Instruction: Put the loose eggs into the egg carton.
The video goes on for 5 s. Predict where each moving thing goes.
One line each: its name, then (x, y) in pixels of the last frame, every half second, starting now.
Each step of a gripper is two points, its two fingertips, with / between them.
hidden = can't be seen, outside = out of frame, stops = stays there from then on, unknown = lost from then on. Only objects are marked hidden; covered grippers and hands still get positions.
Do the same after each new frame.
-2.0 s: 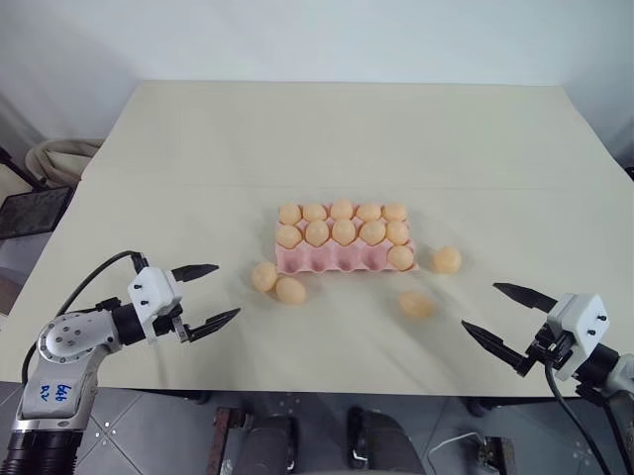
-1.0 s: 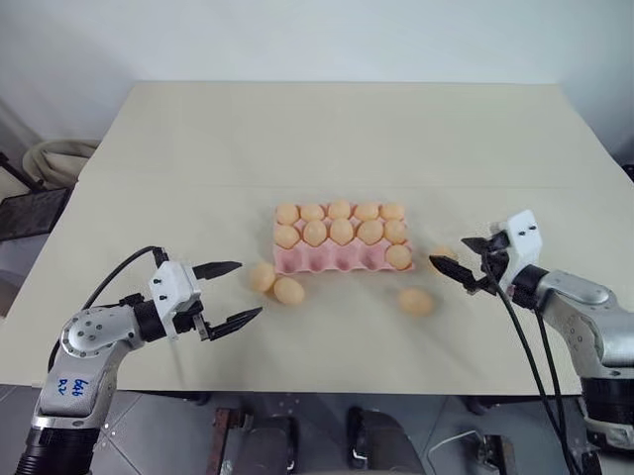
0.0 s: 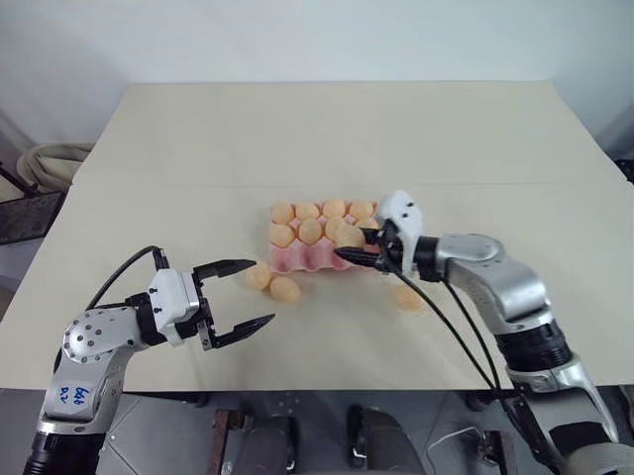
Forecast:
tan egg: (349, 238) (345, 247) (341, 251) (343, 251) (341, 250) (374, 239) (375, 246) (378, 247) (377, 246) (380, 246) (372, 245)
tan egg: (410, 297) (410, 296) (406, 296) (412, 297) (410, 295) (410, 297) (411, 298) (417, 300) (414, 297) (416, 298) (403, 272)
left gripper: (257, 262)/(275, 315) (259, 260)/(277, 311) (262, 258)/(279, 308) (260, 260)/(278, 310) (260, 258)/(279, 307) (260, 257)/(279, 306) (264, 254)/(283, 303) (272, 259)/(289, 306) (277, 264)/(293, 313) (272, 268)/(288, 318) (263, 265)/(281, 312)
right gripper: (355, 229)/(334, 250) (364, 231)/(343, 259) (378, 229)/(357, 263) (348, 234)/(329, 267) (346, 235)/(333, 256) (379, 225)/(368, 239) (411, 241)/(394, 264) (487, 269)/(457, 302) (493, 297)/(464, 329) (428, 279)/(411, 313) (405, 258)/(387, 283)

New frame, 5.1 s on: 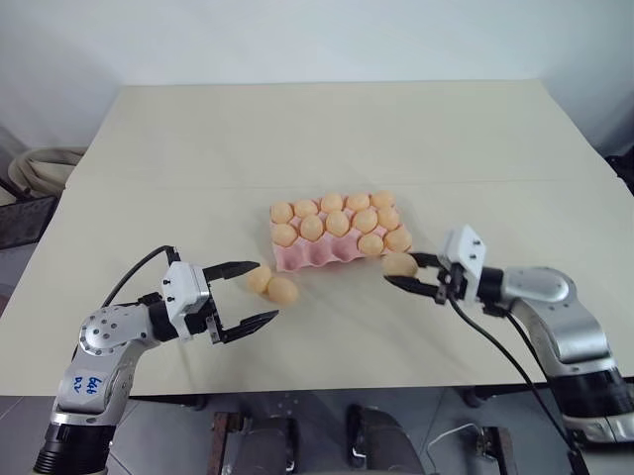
tan egg: (399, 265) (347, 237) (345, 248) stops
tan egg: (260, 279) (261, 279) (259, 279) (260, 278) (263, 276) (266, 270) (254, 258) (291, 251) (322, 249) stops
tan egg: (282, 290) (284, 292) (284, 291) (284, 290) (286, 289) (299, 283) (292, 289) (294, 291) stops
left gripper: (261, 264)/(279, 311) (249, 263)/(271, 308) (225, 267)/(253, 308) (207, 274)/(238, 310) (246, 257)/(271, 293) (255, 258)/(280, 283) (250, 257)/(263, 268) (286, 247)/(299, 263) (289, 241)/(304, 268) (231, 245)/(253, 285) (229, 267)/(248, 313)
right gripper: (402, 254)/(383, 276) (353, 224)/(333, 247) (369, 235)/(354, 279) (409, 267)/(399, 316) (417, 267)/(404, 315) (426, 271)/(410, 319) (427, 269)/(410, 317) (430, 274)/(412, 321) (431, 276)/(412, 322) (428, 272)/(412, 318) (440, 269)/(424, 317)

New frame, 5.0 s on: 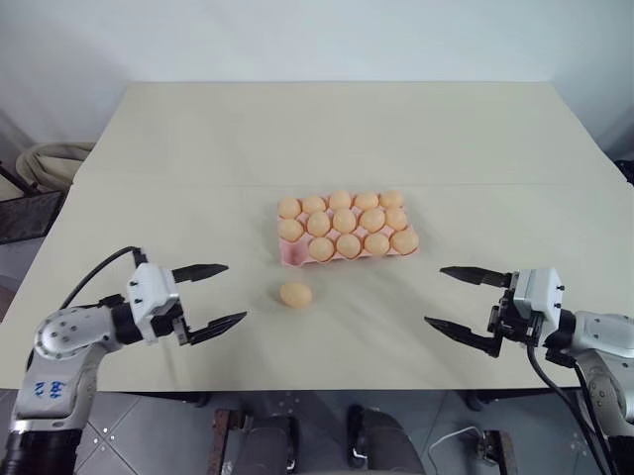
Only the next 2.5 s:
tan egg: (295, 294) (295, 294) (295, 284) (281, 243) (290, 248) (293, 250)
left gripper: (229, 267)/(248, 313) (288, 265)/(302, 305) (304, 267)/(314, 292) (281, 225)/(296, 247) (254, 224)/(275, 257) (219, 234)/(242, 269)

